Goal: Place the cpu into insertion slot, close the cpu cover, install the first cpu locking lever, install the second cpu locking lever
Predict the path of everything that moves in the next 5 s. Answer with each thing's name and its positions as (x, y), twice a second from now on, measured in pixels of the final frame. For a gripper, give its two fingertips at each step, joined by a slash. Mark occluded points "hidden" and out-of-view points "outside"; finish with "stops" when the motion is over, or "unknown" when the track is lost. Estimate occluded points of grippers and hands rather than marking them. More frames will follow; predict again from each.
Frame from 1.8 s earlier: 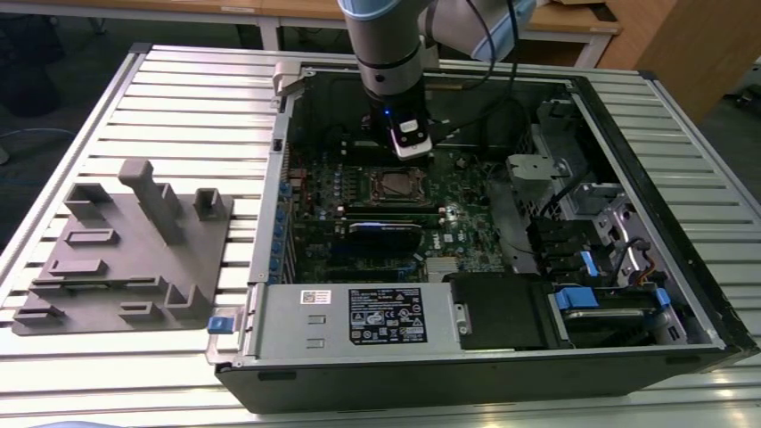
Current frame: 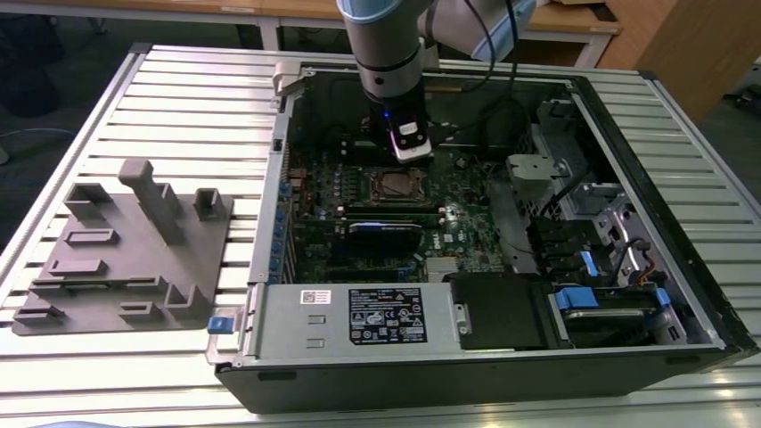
gripper: (409, 165)/(408, 165) (408, 165)/(408, 165) (408, 163)/(408, 163) (409, 163)/(408, 163) (409, 159)/(409, 159) (410, 153)/(410, 153) (411, 149)/(411, 149) (411, 149)/(411, 149) (410, 149)/(410, 149) (402, 151)/(402, 151) (392, 152)/(392, 152)

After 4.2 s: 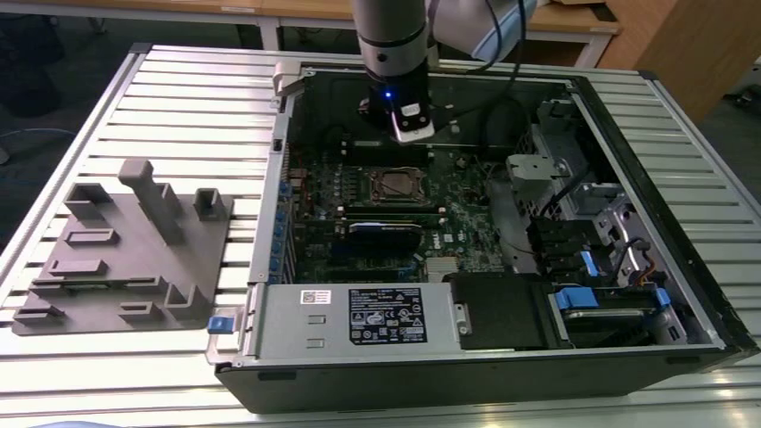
gripper: (408, 150)/(407, 149) (398, 151)/(398, 151) (388, 153)/(388, 153) stops

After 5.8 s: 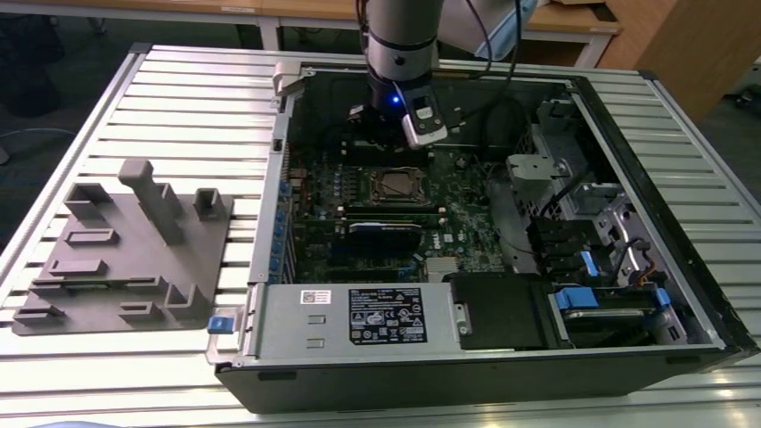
gripper: (390, 158)/(389, 158) (394, 159)/(394, 159) (396, 161)/(396, 161) (397, 165)/(396, 165) (397, 169)/(397, 169) (397, 171)/(397, 171) (398, 175)/(397, 175) (398, 175)/(397, 175) (398, 174)/(398, 174) stops

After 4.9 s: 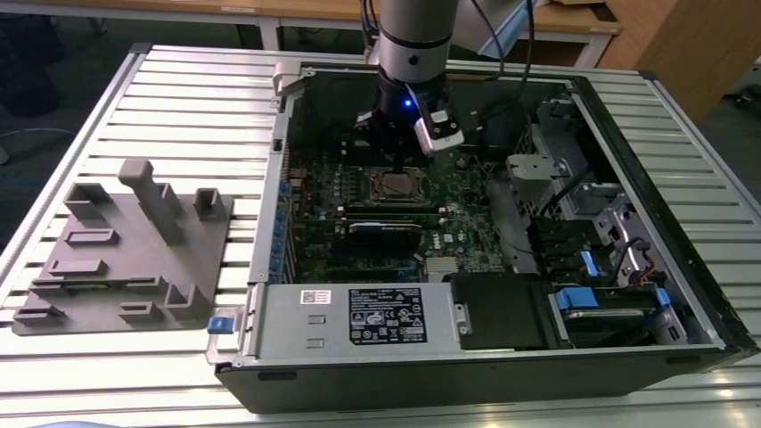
gripper: (399, 169)/(399, 169) (399, 170)/(399, 170) (399, 170)/(399, 170) (399, 170)/(399, 170) (399, 170)/(399, 170) (399, 171)/(399, 171) (400, 178)/(400, 178) (400, 183)/(400, 183) (401, 181)/(400, 181) (401, 184)/(401, 184) (402, 188)/(401, 188)

